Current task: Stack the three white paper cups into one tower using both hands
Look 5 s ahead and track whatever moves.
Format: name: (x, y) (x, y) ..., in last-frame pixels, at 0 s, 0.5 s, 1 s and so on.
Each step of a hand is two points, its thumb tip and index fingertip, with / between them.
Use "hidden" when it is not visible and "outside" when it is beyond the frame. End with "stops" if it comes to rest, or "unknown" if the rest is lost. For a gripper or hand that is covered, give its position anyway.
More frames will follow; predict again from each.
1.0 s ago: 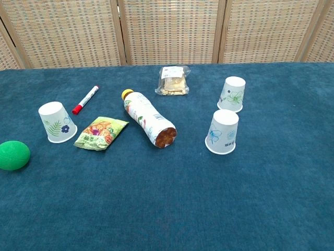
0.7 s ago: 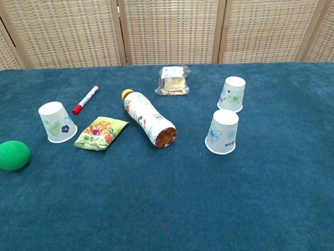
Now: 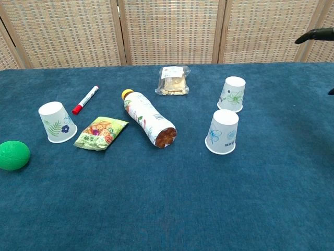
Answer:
white paper cup with green flower print: (232, 95) (232, 95) (232, 95) (221, 85) (208, 90) (201, 132) (207, 148) (212, 154) stops
left robot hand: outside outside outside outside outside outside outside outside outside (10, 104)/(37, 56) (50, 123)/(84, 80)
right robot hand: (329, 94)/(296, 42) (264, 90)/(242, 54) (236, 99)/(223, 78) (224, 90)/(215, 71) (213, 96)/(200, 77) (210, 140)/(189, 122) (218, 156)/(193, 140) (225, 157)/(182, 130) (255, 123)/(204, 87) outside outside

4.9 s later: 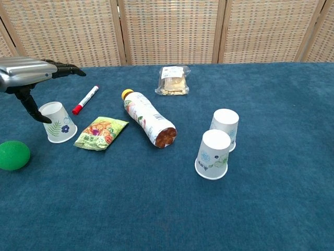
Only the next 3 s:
white paper cup with fern print: (57, 122) (57, 122) (58, 119) (98, 88) (181, 85) (220, 106) (225, 111)
left robot hand: (50, 122)/(85, 75) (50, 129)/(77, 99) (50, 125)/(67, 102) (88, 95)/(103, 72) (170, 90)/(191, 66) (210, 112)/(234, 89) (218, 110)/(262, 66)

